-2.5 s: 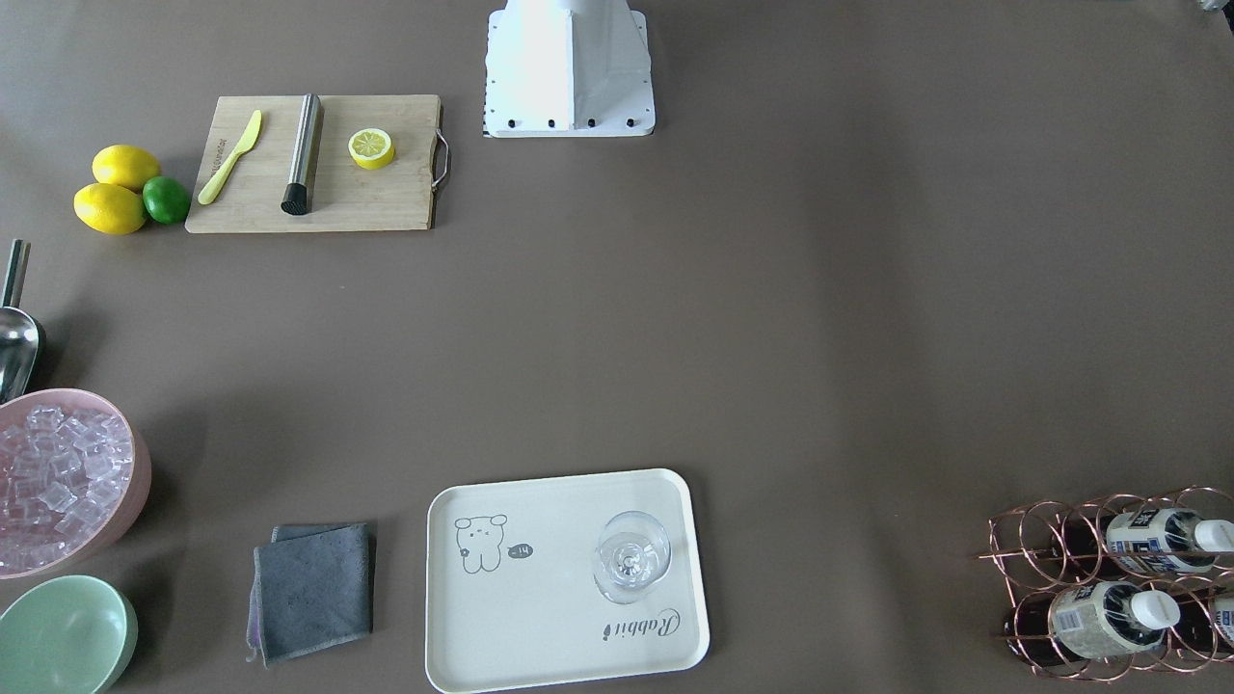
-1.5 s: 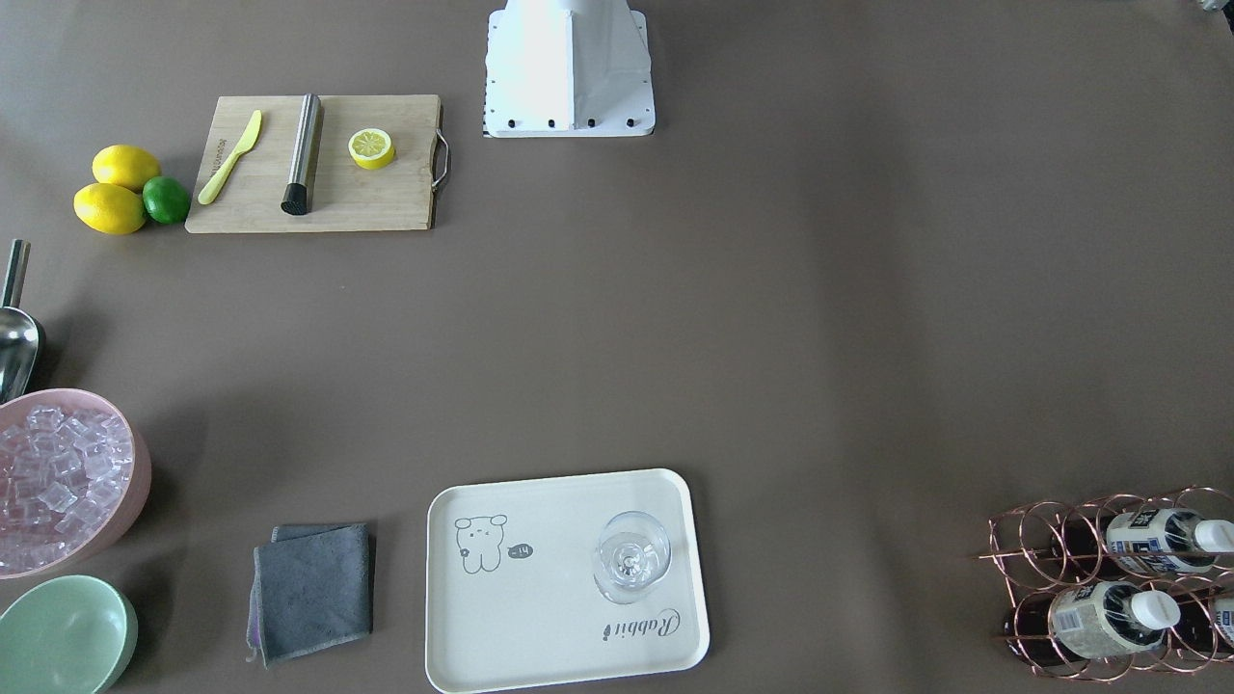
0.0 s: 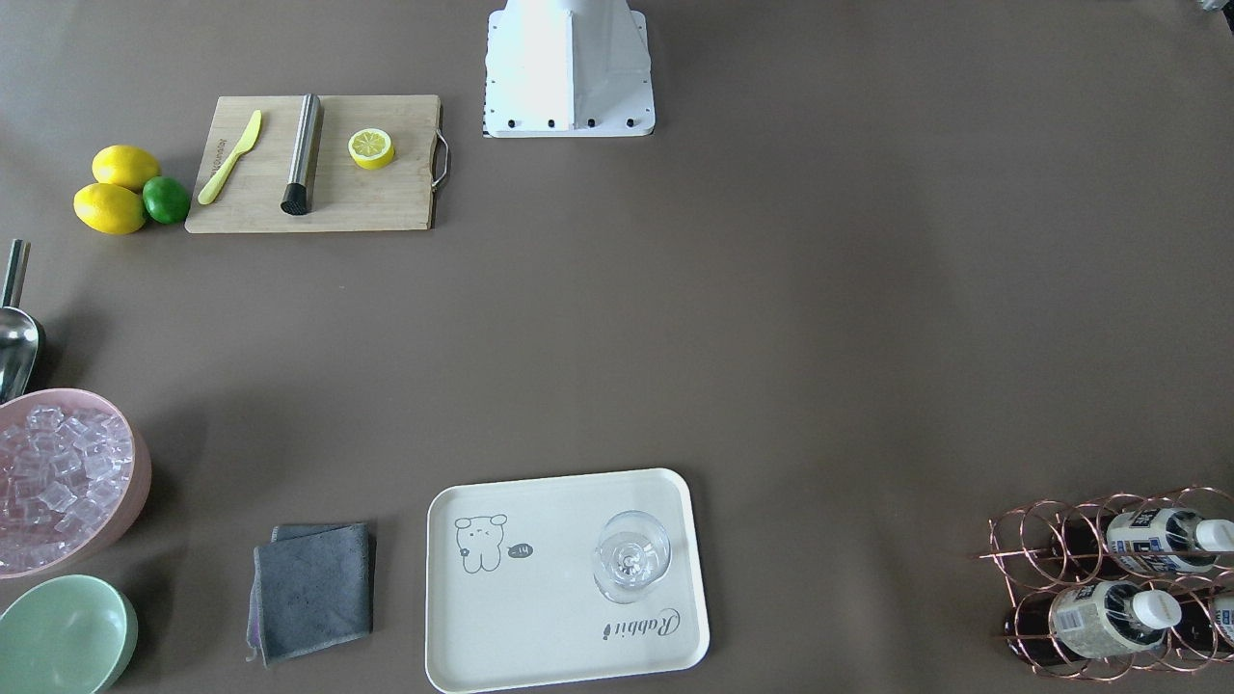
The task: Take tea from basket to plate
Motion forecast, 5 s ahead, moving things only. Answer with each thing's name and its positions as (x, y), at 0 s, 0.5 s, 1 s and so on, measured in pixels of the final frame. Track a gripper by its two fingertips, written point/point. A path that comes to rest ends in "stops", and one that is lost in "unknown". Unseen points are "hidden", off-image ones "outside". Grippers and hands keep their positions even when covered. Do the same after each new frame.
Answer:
copper wire basket: (1130, 584) (1130, 584) (1130, 584) (1130, 584) (1130, 584) (1130, 584) (1130, 584) (1130, 584) (1130, 584) (1139, 553) (1151, 513)
tea bottle with white cap: (1091, 621) (1091, 621) (1091, 621) (1091, 621) (1091, 621) (1091, 621) (1091, 621) (1091, 621) (1091, 621) (1107, 594) (1128, 560)
tea bottle with white cap: (1143, 540) (1143, 540) (1143, 540) (1143, 540) (1143, 540) (1143, 540) (1143, 540) (1143, 540) (1143, 540) (1156, 509) (1173, 468)

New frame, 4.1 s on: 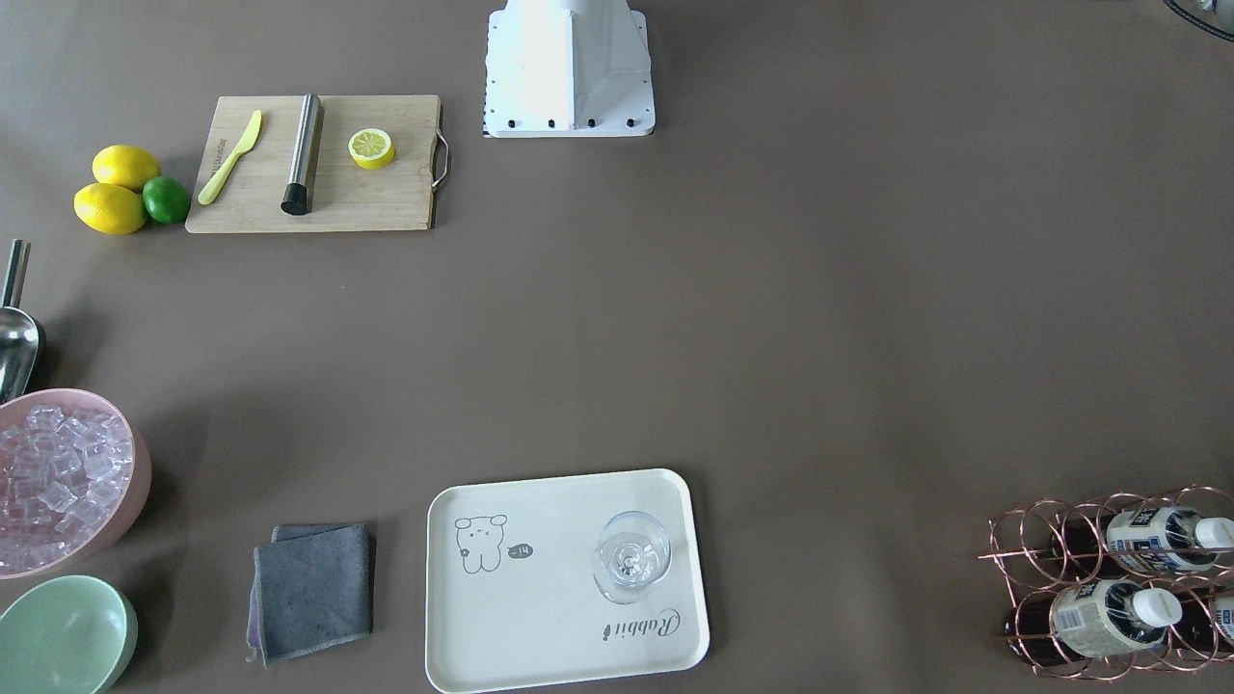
copper wire basket: (1130, 584) (1142, 544) (1154, 504) (1161, 462) (1112, 407) (1063, 351) (1003, 302) (886, 286) (769, 270) (686, 247) (635, 217)
tea bottle with white cap: (1091, 621) (1112, 586) (1132, 552) (1147, 516) (1096, 456) (1045, 397) (980, 344) (842, 322) (703, 300) (610, 274) (561, 244)
tea bottle with white cap: (1143, 540) (1160, 500) (1176, 459) (1187, 417) (1131, 357) (1075, 296) (1009, 244) (893, 236) (777, 228) (693, 211) (643, 185)
tea bottle with white cap: (1219, 623) hidden hidden hidden hidden hidden (1126, 308) (991, 306) (855, 304) (762, 288) (708, 259)
left gripper: outside outside outside outside outside outside outside outside (33, 291)/(35, 280) (103, 295)/(105, 283) (241, 302)/(244, 289)
right gripper: outside outside outside outside outside outside outside outside (754, 139)/(762, 158) (720, 129)/(728, 148) (654, 110)/(661, 129)

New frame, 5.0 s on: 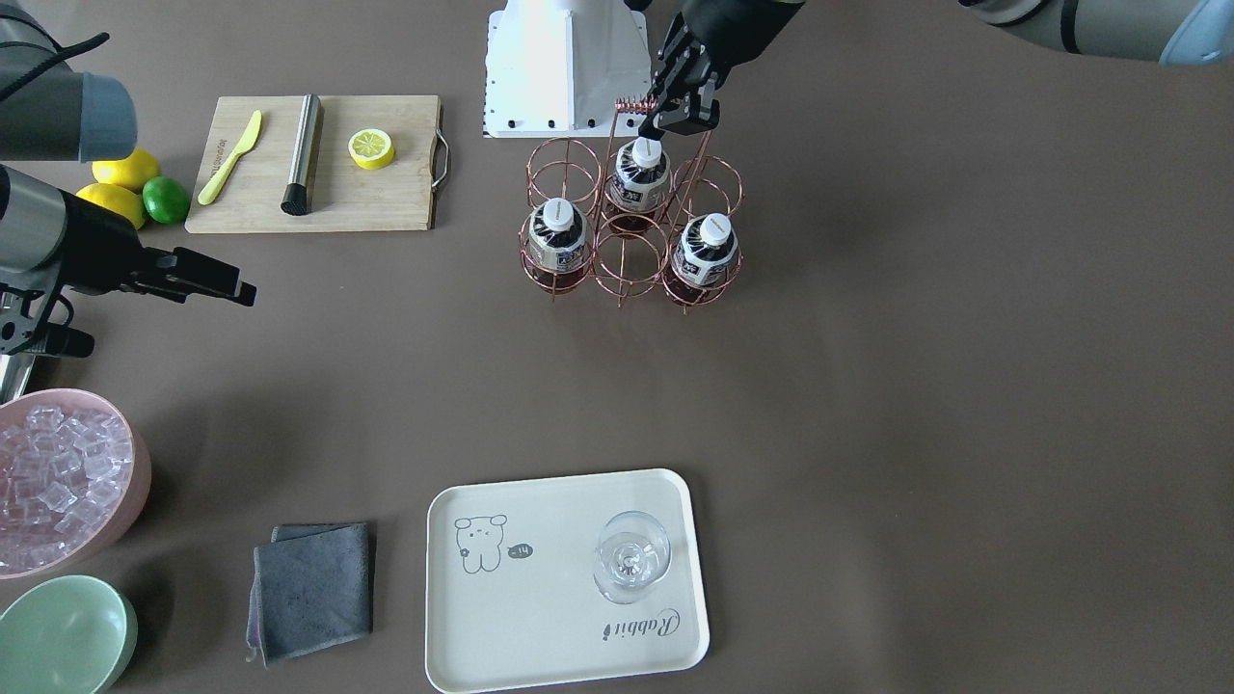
copper wire basket: (630, 214) (601, 223) (592, 227) stops
tea bottle with white cap: (557, 241) (530, 247) (521, 250) (521, 251) (521, 252) (520, 253) (519, 253) (517, 253) (513, 253) (501, 273) (482, 312)
tea bottle with white cap: (638, 183) (609, 192) (599, 195) stops
tea bottle with white cap: (704, 256) (673, 265) stops
left gripper: (253, 303)/(256, 289) (389, 298)/(393, 285) (459, 283)/(463, 269) (497, 263)/(501, 247) (534, 242)/(538, 225) (543, 233)/(547, 216) (542, 227)/(546, 211) (538, 224)/(541, 208) (526, 225)/(530, 208) (508, 247)/(513, 229) (484, 290)/(489, 269)
right gripper: (648, 108)/(656, 127) (625, 105)/(632, 126) (615, 110)/(623, 131) (613, 120)/(620, 140) stops

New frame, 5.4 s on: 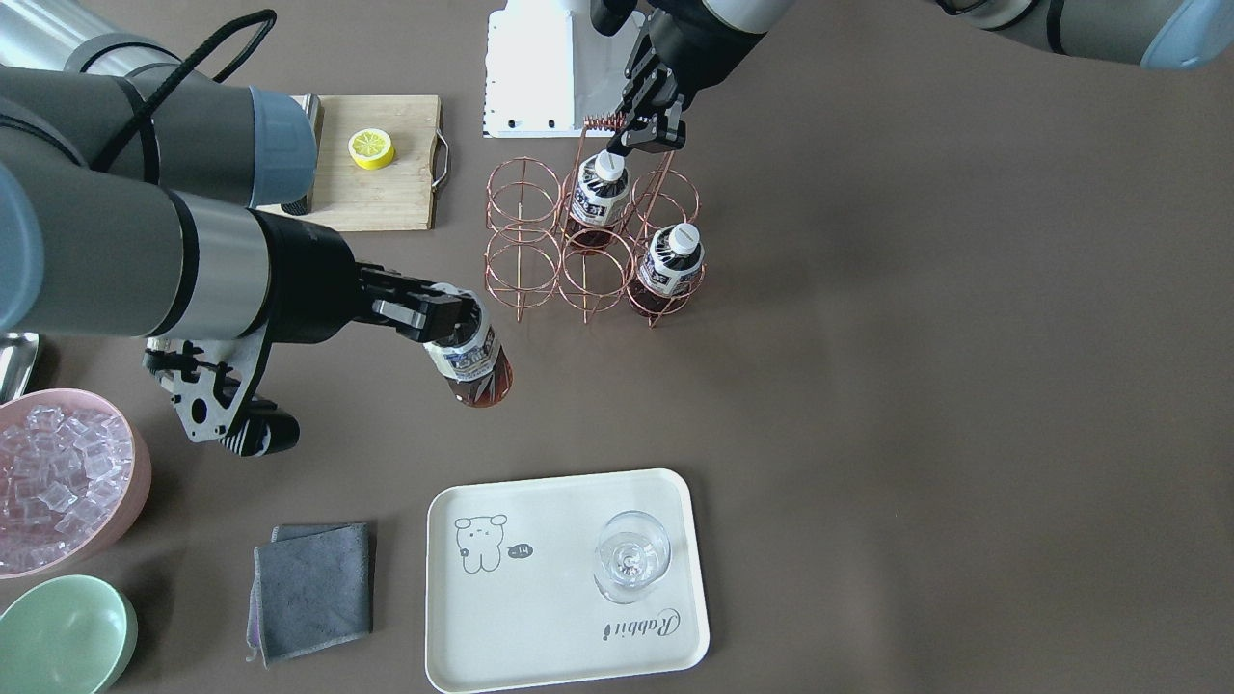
copper wire basket: (592, 231) (666, 233) (741, 235) (940, 319) (1051, 397) (1076, 461) (1100, 525) (1109, 557) (1111, 569) stops
tea bottle with white cap: (465, 347) (465, 421) (465, 494) (477, 522) (484, 534) stops
tea bottle with white cap: (598, 200) (674, 198) (750, 195) (940, 267) (1052, 342) (1086, 411) (1120, 480) (1129, 512) (1129, 524) (1123, 524) (1117, 524)
tea bottle with white cap: (667, 268) (754, 268) (841, 268) (1048, 325) (1160, 403) (1178, 491) (1197, 579) (1206, 607) stops
left gripper: (463, 328)/(469, 305) (464, 406)/(469, 381) (465, 484)/(470, 457) (488, 499)/(492, 474) (503, 504)/(506, 480) (508, 508)/(512, 484) (514, 512)/(518, 487) (450, 486)/(452, 462) (347, 427)/(348, 404) (221, 348)/(220, 325) (96, 269)/(92, 246)
right gripper: (615, 125)/(623, 145) (736, 104)/(744, 129) (857, 84)/(864, 114) outside outside outside outside outside outside outside outside

